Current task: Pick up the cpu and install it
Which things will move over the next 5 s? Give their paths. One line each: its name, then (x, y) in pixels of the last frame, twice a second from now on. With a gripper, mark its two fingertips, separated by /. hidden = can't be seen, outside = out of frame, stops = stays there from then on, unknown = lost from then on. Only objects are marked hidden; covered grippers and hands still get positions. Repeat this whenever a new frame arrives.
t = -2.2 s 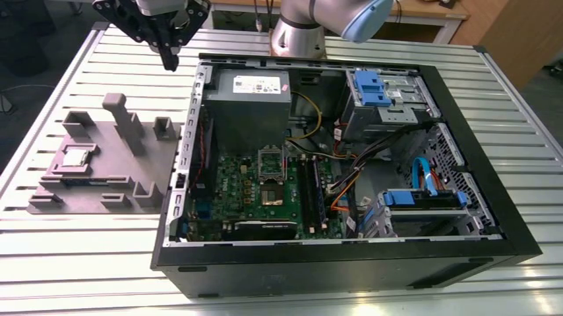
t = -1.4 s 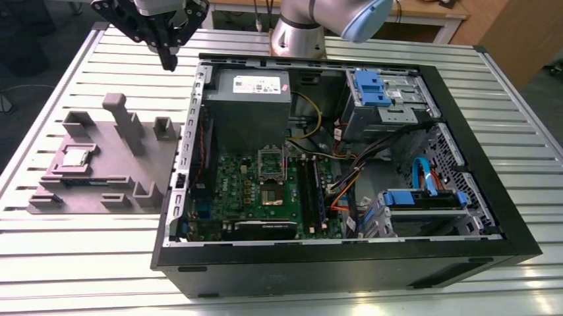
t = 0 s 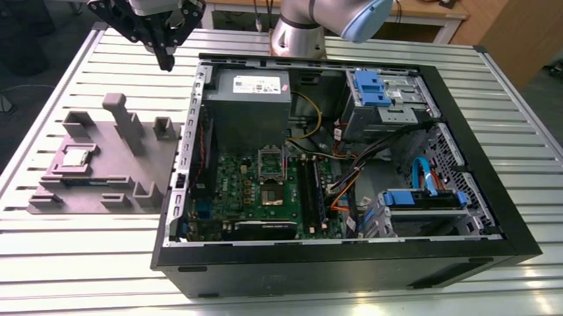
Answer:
gripper: (170, 70)/(170, 70) (169, 70)/(169, 70) (168, 70)/(168, 70) (167, 70)/(167, 70) (166, 70)/(166, 70) (165, 70)/(165, 70) (163, 70)/(163, 70) (161, 70)/(161, 70) (159, 70)/(159, 70) stops

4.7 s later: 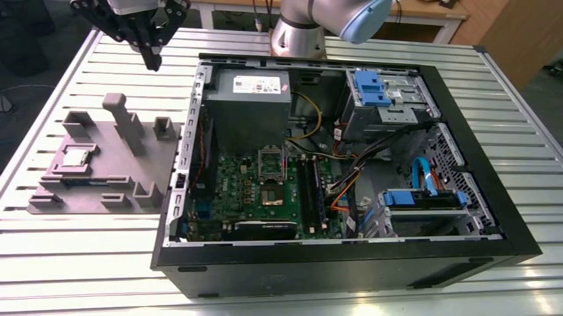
gripper: (157, 70)/(156, 70) (155, 70)/(155, 70) (153, 70)/(153, 70) (152, 70)/(152, 70) (150, 70)/(150, 70) (149, 70)/(149, 70) (148, 70)/(147, 70) (146, 70)/(146, 70) (145, 70)/(145, 70) stops

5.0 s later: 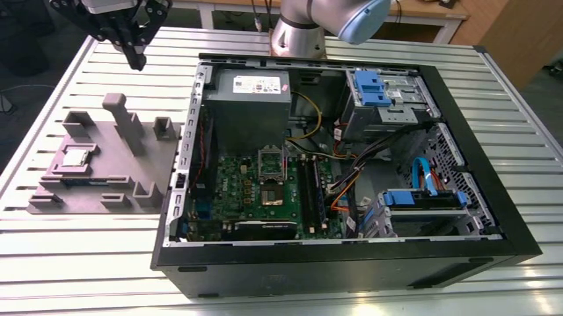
gripper: (141, 70)/(141, 70) (140, 70)/(140, 70) (138, 70)/(138, 70) (137, 70)/(136, 70) (134, 70)/(134, 70) (132, 69)/(131, 69) (130, 69)/(129, 69) (127, 69)/(127, 69) (125, 69)/(125, 69) (123, 69)/(123, 69) (121, 69)/(120, 69)

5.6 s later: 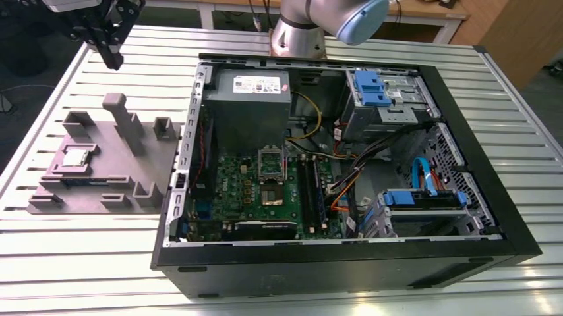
gripper: (118, 69)/(118, 69) (115, 69)/(115, 69) (112, 69)/(112, 69) (109, 69)/(109, 69) (106, 69)/(106, 69) (103, 69)/(103, 69) (100, 69)/(100, 69) (96, 69)/(96, 69) (92, 69)/(92, 69) (88, 69)/(88, 69) (85, 69)/(85, 69)

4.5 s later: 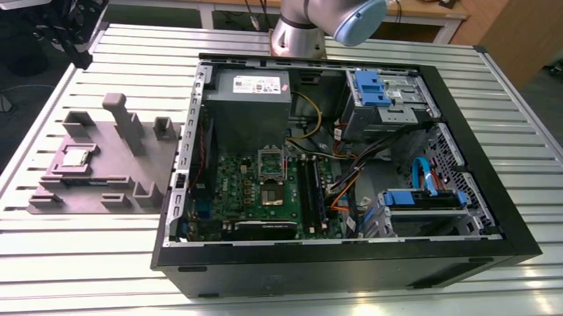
gripper: (88, 69)/(88, 69) (85, 69)/(85, 69) (82, 69)/(82, 69) (79, 69)/(79, 69) (75, 69)/(75, 69) (72, 69)/(72, 69) (69, 69)/(69, 69) (65, 69)/(65, 69) (63, 69)/(62, 69) (60, 69)/(59, 69) (56, 69)/(56, 69)

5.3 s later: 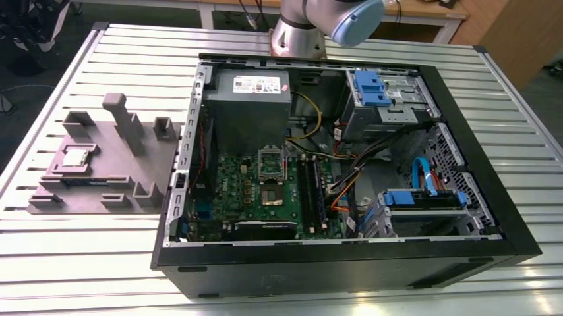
gripper: (55, 69)/(55, 69) (53, 69)/(52, 69) (50, 69)/(50, 69) (48, 69)/(48, 69) (46, 69)/(46, 69) (41, 69)/(41, 69) (32, 69)/(32, 69) (23, 69)/(23, 69) (16, 70)/(16, 70) stops

